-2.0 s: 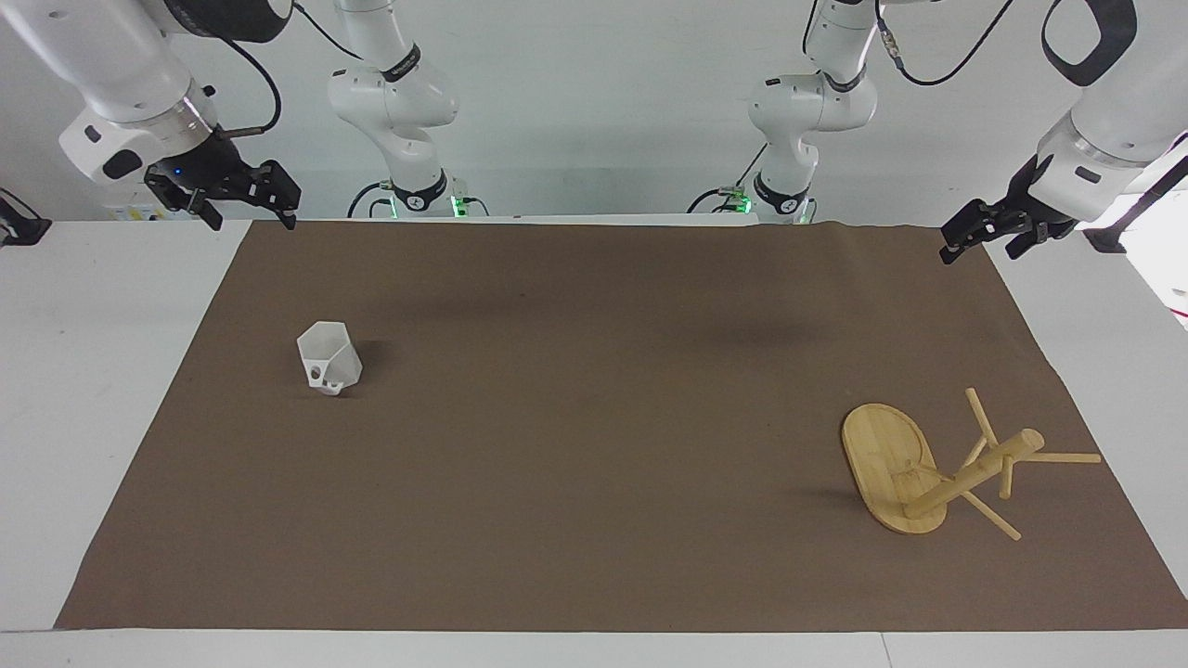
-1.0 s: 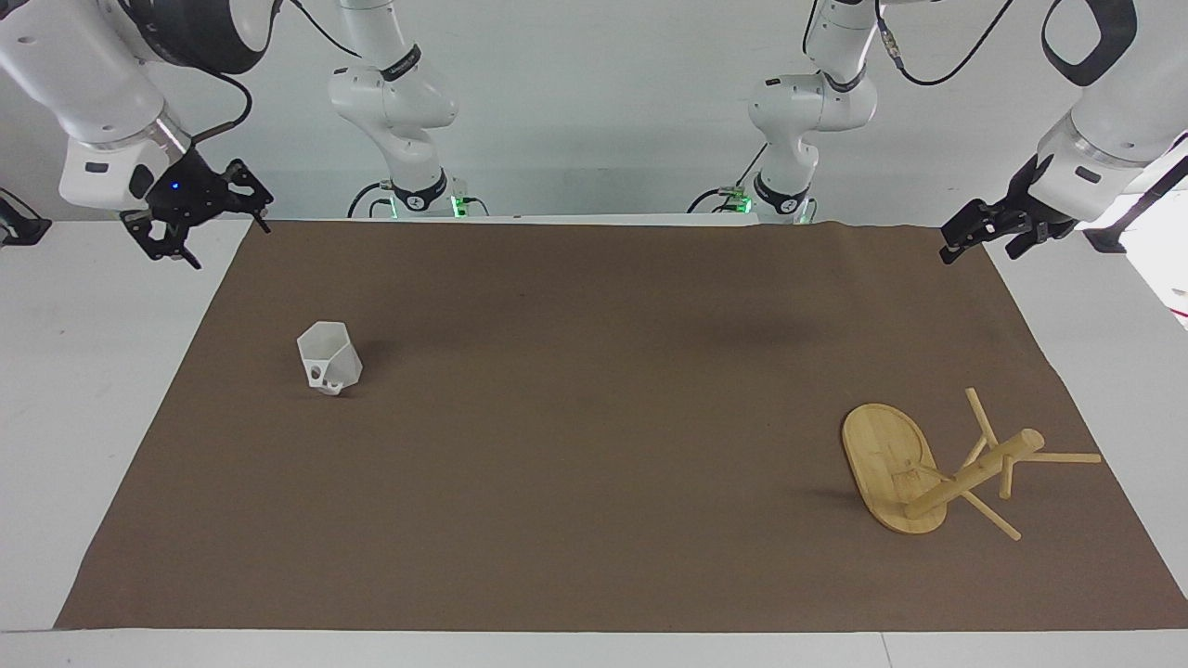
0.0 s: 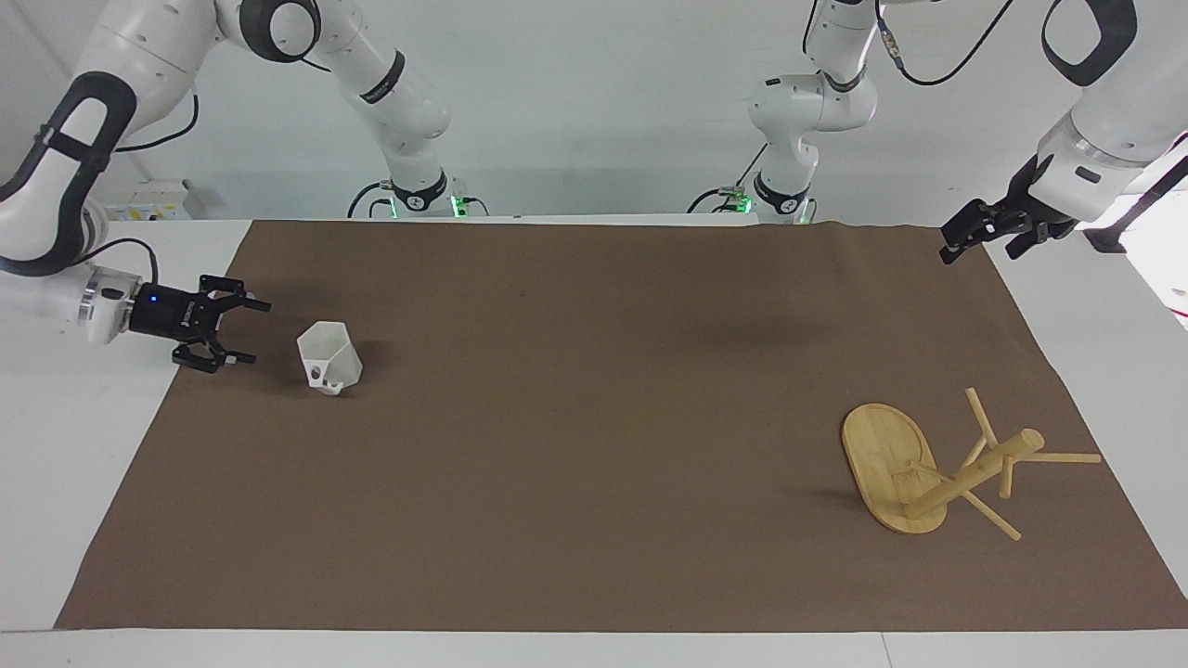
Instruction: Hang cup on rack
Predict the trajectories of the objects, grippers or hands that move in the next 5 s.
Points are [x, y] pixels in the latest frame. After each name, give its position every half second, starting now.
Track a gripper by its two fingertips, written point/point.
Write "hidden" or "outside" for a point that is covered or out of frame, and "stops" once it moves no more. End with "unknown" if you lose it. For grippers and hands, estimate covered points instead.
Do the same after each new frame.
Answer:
white faceted cup: [329, 358] [329, 358] [329, 358] [329, 358] [331, 357] [341, 354] [408, 358] [564, 369] [671, 355] [716, 340] [712, 344]
robot's left gripper: [951, 257]/[1012, 251] [951, 257]/[1012, 251] [951, 257]/[1012, 251] [951, 257]/[1012, 251] [951, 257]/[1012, 251] [951, 257]/[1012, 251] [951, 257]/[1012, 251] [962, 257]/[1022, 249] [902, 289]/[957, 277] [761, 308]/[812, 292] [741, 343]/[786, 326]
robot's right gripper: [253, 357]/[267, 309] [292, 372]/[303, 328] [304, 381]/[316, 338] [321, 379]/[330, 336] [331, 376]/[339, 335] [347, 373]/[351, 339] [398, 377]/[399, 340] [575, 394]/[573, 351] [675, 378]/[675, 336] [715, 362]/[717, 321] [711, 367]/[713, 326]

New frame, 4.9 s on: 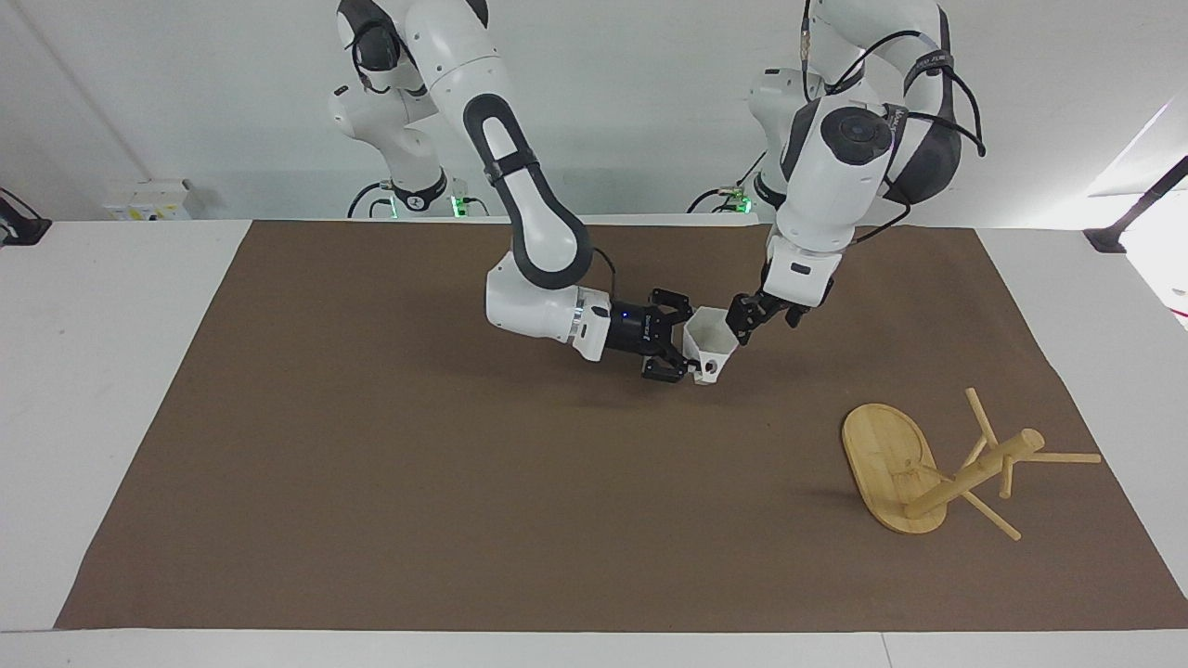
white faceted cup: [711, 343] [715, 345] [715, 347] [735, 382] [842, 440] [869, 446] [889, 452] [891, 453] [908, 488] stops
robot's left gripper: [744, 342]/[790, 325] [724, 340]/[769, 323] [732, 334]/[737, 332] [749, 372]/[751, 371] [861, 421]/[862, 420] [879, 425]/[880, 424] [891, 428]/[891, 427] [893, 430]/[893, 429] [900, 434]/[900, 423] [902, 401]/[905, 368] [938, 314]/[966, 284]
robot's right gripper: [711, 366]/[713, 325] [712, 366]/[714, 325] [714, 365]/[716, 324] [697, 386]/[703, 335] [575, 413]/[576, 359] [353, 387]/[362, 330] [209, 312]/[255, 264] [202, 245]/[269, 223] [240, 229]/[312, 225] [223, 228]/[293, 226] [226, 227]/[296, 225]

